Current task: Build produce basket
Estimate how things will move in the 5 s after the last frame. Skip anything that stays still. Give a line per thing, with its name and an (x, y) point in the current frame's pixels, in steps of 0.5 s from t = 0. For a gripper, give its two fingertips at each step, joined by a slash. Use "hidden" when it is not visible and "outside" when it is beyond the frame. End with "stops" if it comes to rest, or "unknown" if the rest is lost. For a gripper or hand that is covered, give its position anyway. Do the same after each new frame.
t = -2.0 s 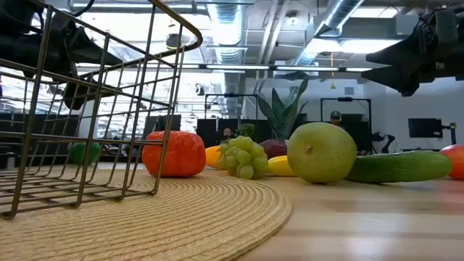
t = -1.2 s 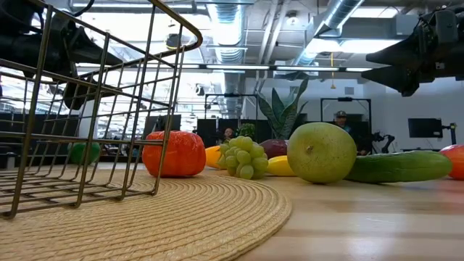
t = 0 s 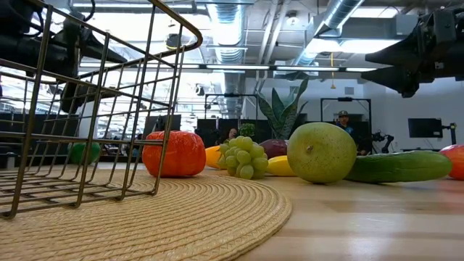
dark green avocado: (85, 153) (85, 153) (85, 153) (85, 153) (85, 153) (85, 153) (87, 152) (91, 152) (103, 111) (121, 42) (132, 1)
robot's left gripper: (121, 94)/(128, 65) (119, 92)/(128, 65) (143, 44)/(146, 10) (102, 75)/(131, 79) (79, 109)/(109, 118) (67, 130)/(100, 136) (70, 149)/(103, 151) (75, 151)/(101, 152) (124, 133)/(145, 129) (186, 50)/(199, 28) outside
robot's right gripper: (364, 63)/(362, 81) (364, 53)/(362, 82) stops

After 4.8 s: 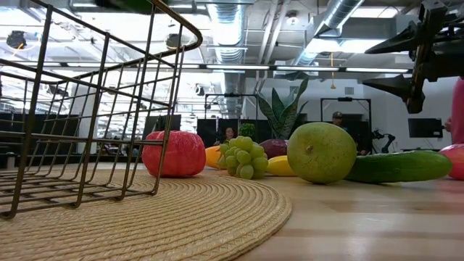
dark green avocado: (132, 1) (9, 3) hidden hidden (5, 142) (7, 143) stops
robot's left gripper: (120, 4)/outside outside outside (38, 34)/outside (208, 36)/(218, 6) (286, 88)/(323, 73) (287, 140)/(332, 138) (297, 147)/(347, 140) (293, 168)/(340, 167) (299, 126)/(345, 110) outside

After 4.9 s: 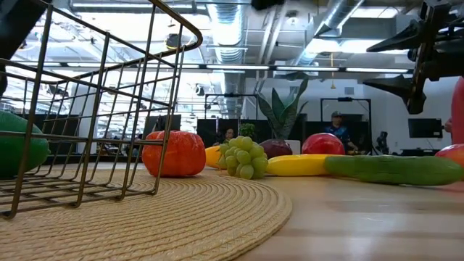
robot's left gripper: outside outside outside outside outside outside outside outside (55, 13)/outside (157, 87)/(199, 80) (166, 129)/(207, 129)

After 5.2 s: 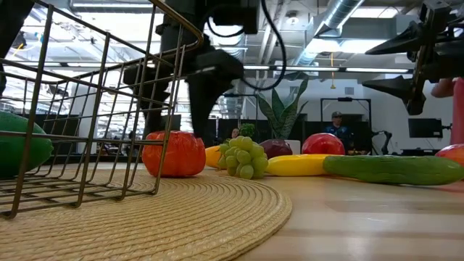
red bell pepper: (174, 154) (173, 154) hidden hidden hidden hidden (28, 118) (37, 138) (42, 149) stops
robot's left gripper: (153, 136)/(193, 139) (150, 158)/(190, 161) (154, 158)/(188, 158) (180, 49)/(209, 25) outside (5, 83)/(22, 76) outside/(14, 125) (14, 144)/(45, 148) (32, 109)/(63, 101) (137, 18)/outside (252, 66)/(278, 51)
robot's right gripper: (363, 59)/(362, 88) (363, 59)/(362, 88) (363, 59)/(362, 88) (363, 59)/(362, 88) (363, 59)/(362, 88) (363, 59)/(362, 88) (363, 59)/(362, 88) (363, 59)/(362, 88) (363, 59)/(362, 88) (367, 31)/(364, 62) (371, 25)/(374, 48)

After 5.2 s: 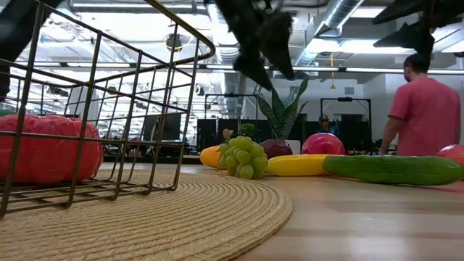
red bell pepper: (42, 149) (42, 149) (42, 149) (42, 149) (42, 149) (42, 149) (42, 149) (42, 149) (42, 149) (39, 150) (21, 148)
dark purple eggplant: (274, 152) (274, 152) (274, 152) (270, 141) (251, 86) (236, 41) hidden hidden (85, 41) (107, 110) (102, 144)
metal wire basket: (88, 109) (88, 109) (88, 109) (88, 109) (88, 109) (88, 109) (88, 109) (88, 109) (89, 109) (91, 109) (100, 109)
robot's left gripper: (272, 91)/(290, 81) (270, 138)/(274, 137) (271, 154)/(272, 156) (270, 156)/(272, 158) (273, 112)/(282, 105) (221, 35)/(229, 13) outside outside (68, 57)/(105, 39) (93, 125)/(132, 118) (102, 131)/(158, 123)
robot's right gripper: (371, 26)/(374, 49) (372, 25)/(374, 50) (373, 27)/(375, 51) (373, 28)/(375, 51) (373, 28)/(375, 52) (374, 32)/(377, 55) (374, 33)/(377, 55) (374, 33)/(377, 55) (375, 34)/(378, 57) stops

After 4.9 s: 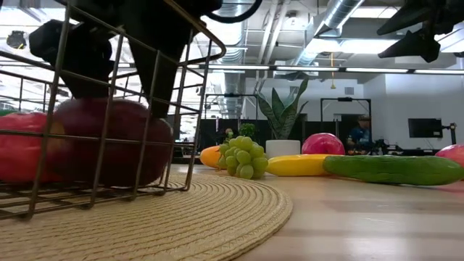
dark purple eggplant: (107, 143) (86, 148) stops
round red pomegranate: (323, 152) (323, 152) (323, 152) (323, 152) (323, 152) (320, 151) (304, 151) (304, 151) (273, 149) (285, 150) (289, 149)
robot's left gripper: (102, 130)/(156, 123) (132, 54)/(187, 15) (246, 60)/(281, 32) (273, 111)/(305, 89) (271, 117)/(305, 98) (264, 116)/(299, 97) (262, 117)/(297, 99) (259, 116)/(296, 99) (252, 118)/(289, 102) (260, 120)/(297, 104) (270, 146)/(308, 137)
robot's right gripper: (376, 37)/(379, 58) (376, 36)/(379, 58) (376, 37)/(379, 59) (378, 43)/(382, 63) (368, 103)/(383, 109) (334, 138)/(347, 143) (308, 107)/(318, 116) (332, 135)/(344, 141) (293, 127)/(304, 137) (316, 84)/(327, 98) (329, 79)/(340, 93)

